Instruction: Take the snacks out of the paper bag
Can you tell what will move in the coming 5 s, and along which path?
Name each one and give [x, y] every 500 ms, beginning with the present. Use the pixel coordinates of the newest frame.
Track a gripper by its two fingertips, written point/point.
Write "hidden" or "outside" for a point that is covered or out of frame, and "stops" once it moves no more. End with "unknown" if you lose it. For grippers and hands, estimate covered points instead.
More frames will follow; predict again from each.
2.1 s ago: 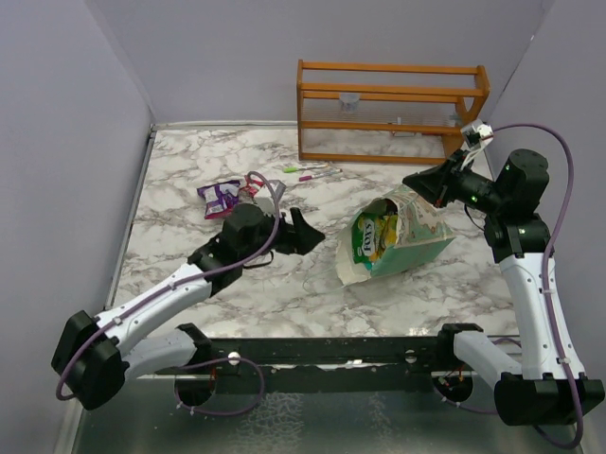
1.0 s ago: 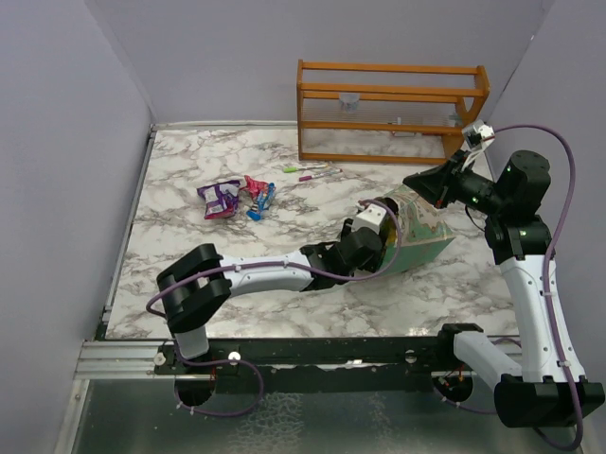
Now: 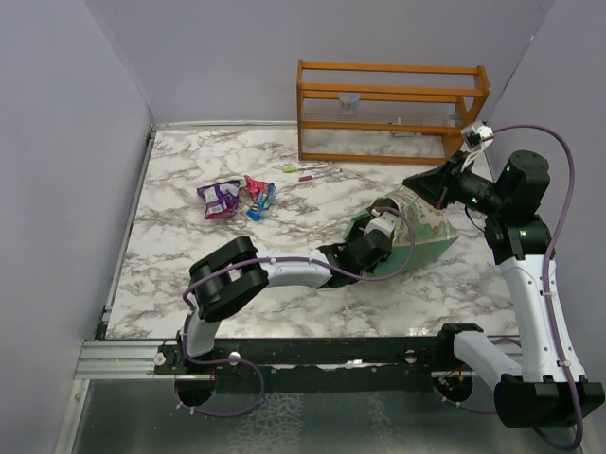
green and yellow snack packet: hidden hidden hidden hidden [286, 194] [232, 200] [227, 227] [224, 239] stops
teal snack packet: hidden hidden hidden hidden [381, 236] [381, 236] [381, 236] [381, 236] [381, 248] stops
purple snack packet: hidden hidden hidden hidden [387, 232] [387, 232] [387, 232] [388, 232] [387, 243] stops
robot's left gripper: [364, 246]/[385, 258] [372, 246]/[372, 246] [362, 242]/[362, 242] [331, 228]/[331, 228] [262, 207]/[263, 207] [208, 211]/[208, 211] [217, 246]/[227, 241] [227, 222]/[249, 212] [307, 233]/[324, 241] [354, 264]/[370, 274] [369, 250]/[380, 255]
robot's right gripper: [405, 180]/[406, 179] [405, 179]/[406, 179] [406, 179]/[406, 178] [406, 178]/[407, 177] [406, 178]/[407, 177] [406, 178]/[407, 177] [406, 178]/[407, 177] [403, 181]/[404, 180] [390, 212]/[390, 211] stops

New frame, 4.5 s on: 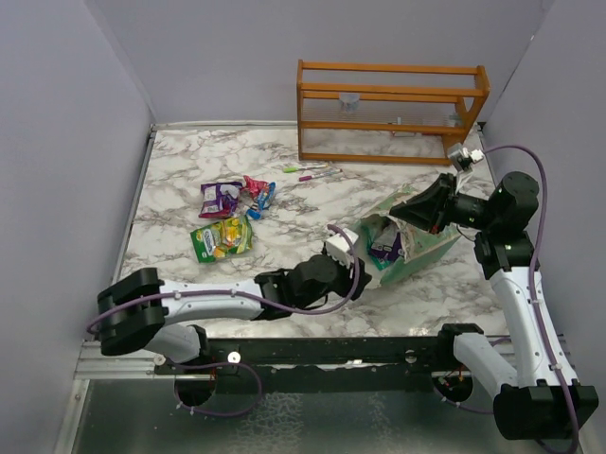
teal snack packet: [381, 248] [382, 250] [383, 251] hidden hidden hidden hidden [307, 221] [273, 208] [248, 208] [238, 213]
robot's left gripper: [354, 264]/[370, 274] [369, 250]/[380, 254] [362, 242]/[377, 247] [370, 236]/[373, 237] [366, 239]/[367, 239] [357, 245]/[358, 245] [343, 231]/[343, 232] [305, 211]/[305, 212] [266, 190]/[267, 190] [244, 191]/[245, 191] [224, 201]/[225, 201]

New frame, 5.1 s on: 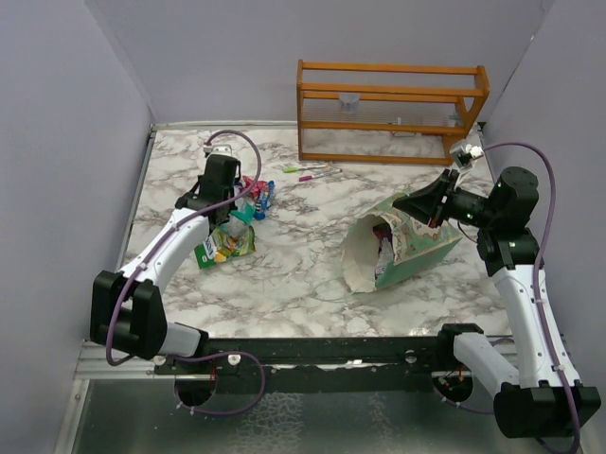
green patterned paper bag: [399, 243] [399, 243] [398, 243] [395, 244] [389, 247] stops
teal snack packet: [238, 215] [235, 215] [231, 212] [227, 209] stops
purple snack packet: [388, 249] [388, 249] [388, 249] [386, 253] [382, 261] [381, 262] [381, 262] [381, 262] hidden hidden [372, 262]
robot's left gripper: [219, 200]/[220, 200] [191, 193]/[213, 189] [219, 188]/[244, 188] [314, 225]/[336, 242] [325, 236]/[347, 254] [326, 251]/[347, 270] [353, 280]/[367, 295] [357, 269]/[375, 286] [370, 252]/[394, 270] [368, 259]/[378, 267] [363, 265]/[364, 266]
robot's right gripper: [394, 201]/[395, 201] [394, 201]/[395, 201] [394, 197]/[394, 196] [392, 203]/[392, 202] [376, 239]/[376, 239] [372, 229]/[372, 228] stops

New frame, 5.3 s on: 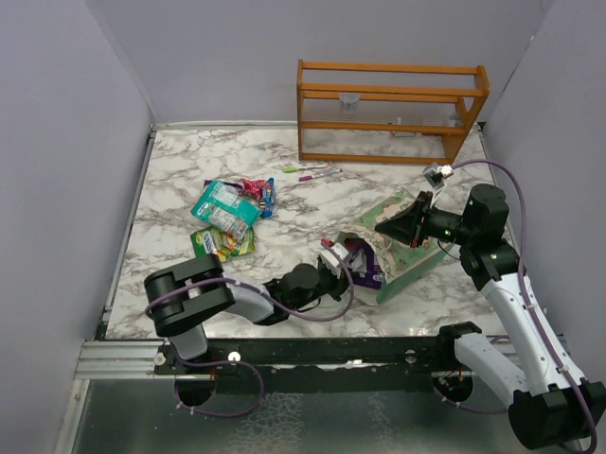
green patterned paper bag: [390, 247] [390, 247] [388, 247] [388, 247] [388, 247] [388, 247] [392, 242] [394, 240] [381, 257] [394, 238] [417, 213]
purple snack packet: [365, 263] [334, 237] [299, 203] [219, 189] [180, 219] hidden hidden hidden hidden [193, 228] [193, 228]
robot's left gripper: [358, 272]/[359, 273] [336, 267]/[337, 268] [287, 219]/[289, 220] [219, 191]/[221, 191] [187, 215]/[189, 215] [191, 220]/[193, 219] [183, 225]/[200, 213] [181, 224]/[207, 209] [202, 210]/[234, 202] [235, 205]/[265, 208] [242, 206]/[272, 212]
robot's right gripper: [376, 226]/[377, 225] [376, 222]/[377, 222] [375, 220]/[376, 219] [375, 220]/[375, 219] [375, 219]/[376, 218] [375, 218]/[376, 217] [379, 209]/[380, 209] [387, 182]/[387, 181] [363, 235]/[364, 235] [402, 198]/[403, 197] [471, 147]/[472, 147]

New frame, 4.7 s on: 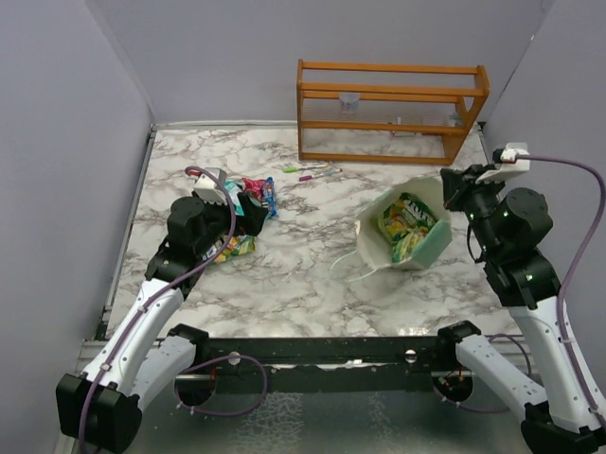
green patterned paper bag: [404, 224] [429, 203] [409, 211] [381, 227] [373, 249] [367, 256] [363, 252] [365, 248] [365, 245] stops
green and yellow snack packet: [410, 235] hidden hidden [389, 237] [389, 249] [383, 255] [380, 255] [379, 254] stops
robot's left gripper: [238, 205]/[268, 209] [244, 208]/[274, 215] [233, 204]/[265, 210] [231, 203]/[264, 209] [251, 204]/[279, 217] [286, 236]/[304, 253] [351, 293]/[365, 315] [358, 270]/[374, 287] [354, 251]/[378, 273] [361, 233]/[386, 251] [369, 244]/[373, 247]
robot's right gripper: [444, 168]/[445, 168] [471, 124]/[473, 124] [327, 249]/[327, 248] [382, 191]/[383, 190] [349, 224]/[349, 223] [343, 214]/[344, 213] [350, 207]/[351, 206] [357, 206]/[358, 206] stops

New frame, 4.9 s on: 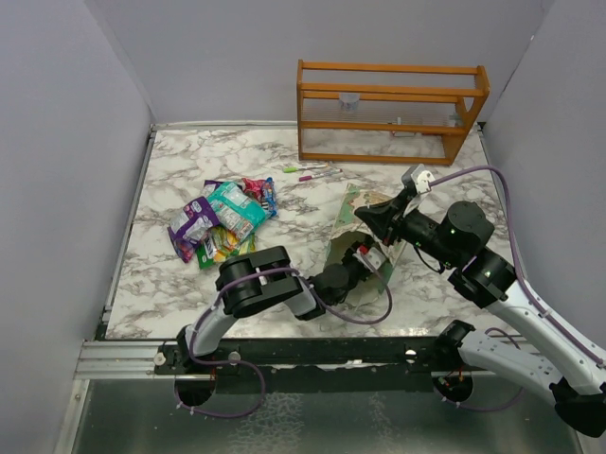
green and yellow snack packet: [378, 252] [370, 255] [340, 250] [284, 218] [257, 228] [265, 264] stops
robot's left gripper: [371, 240]/[379, 247] [365, 251]/[366, 252] [335, 253]/[335, 254] [269, 212]/[269, 213] [249, 229]/[249, 229] [227, 256]/[255, 247] [231, 229]/[263, 223] [331, 246]/[351, 268] [357, 259]/[380, 280] [351, 256]/[374, 277] [355, 234]/[378, 251]

